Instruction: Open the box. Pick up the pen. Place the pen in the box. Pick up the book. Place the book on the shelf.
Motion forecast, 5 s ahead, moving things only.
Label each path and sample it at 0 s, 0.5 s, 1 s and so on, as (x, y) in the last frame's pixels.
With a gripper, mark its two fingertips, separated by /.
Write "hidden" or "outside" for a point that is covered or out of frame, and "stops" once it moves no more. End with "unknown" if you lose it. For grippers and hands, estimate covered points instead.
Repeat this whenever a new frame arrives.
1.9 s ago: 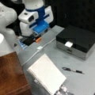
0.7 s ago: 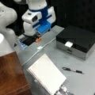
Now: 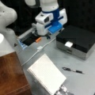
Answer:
gripper: (50, 38)/(59, 32) (55, 41)/(65, 34) (63, 43)/(72, 36) (67, 44)/(74, 36) (70, 48)/(77, 38) (72, 50)/(77, 39) (70, 51)/(74, 40) (69, 50)/(73, 39) (67, 50)/(71, 39) (67, 49)/(71, 38) (68, 48)/(72, 37)

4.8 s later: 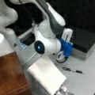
black and gray hinged box: (76, 42) (76, 42) (76, 42) (76, 42) (76, 42) (76, 42) (76, 42) (77, 42) (78, 41) (78, 40) (78, 39)
gripper: (68, 48)/(71, 38) (68, 48)/(72, 37) (69, 47)/(73, 37) (69, 46)/(72, 38) (70, 43)/(71, 41) (71, 43)/(71, 42) (72, 43)/(72, 41) (73, 43)/(73, 41) (74, 40)/(75, 39) (75, 36)/(76, 34) (76, 28)/(77, 26)

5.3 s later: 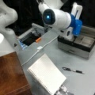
black and gray hinged box: (78, 38) (79, 36) (79, 35) (79, 34) (79, 33) (79, 33) (79, 33) stops
gripper: (78, 24)/(78, 23) (81, 16)/(81, 14) (81, 14)/(82, 12) (84, 11)/(84, 9) (83, 14)/(85, 7) (82, 17)/(86, 5) (82, 17)/(86, 5) (83, 16)/(88, 4) (84, 15)/(88, 4) (83, 15)/(88, 4) (83, 14)/(88, 3)

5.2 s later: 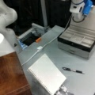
gripper: (83, 13)/(89, 2) (84, 11)/outside (82, 14)/(89, 3) (75, 20)/(82, 10) (70, 24)/(77, 17) (65, 32)/(71, 26) (64, 38)/(68, 31) (64, 46)/(66, 38) (69, 51)/(67, 43) (72, 60)/(66, 51) (74, 65)/(67, 56)

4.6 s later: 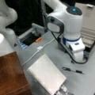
black pen: (73, 71) (73, 71) (73, 71) (73, 71) (73, 71) (73, 71) (73, 71) (73, 71) (73, 71) (73, 71) (72, 69)
gripper: (72, 62)/(66, 53) (74, 66)/(67, 56) (75, 70)/(69, 60) (76, 73)/(70, 63) (76, 76)/(70, 66) (77, 76)/(71, 66) (77, 76)/(72, 66) (78, 76)/(72, 66) (76, 74)/(73, 68) (75, 71)/(74, 70) (74, 69)/(73, 67)

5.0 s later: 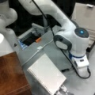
black pen: (72, 69) (70, 63) (68, 53) (68, 43) (69, 37) (71, 35) (74, 34) (77, 34) (79, 36) (80, 37) (80, 37)
gripper: (74, 69)/(73, 67) (73, 64)/(72, 62) (70, 53)/(70, 52) (69, 45)/(70, 44) (70, 38)/(71, 37) (72, 36)/(72, 35) (74, 34)/(74, 33) (77, 35)/(77, 34) (80, 37)/(81, 36) (80, 38)/(82, 35) (79, 40)/(84, 33)

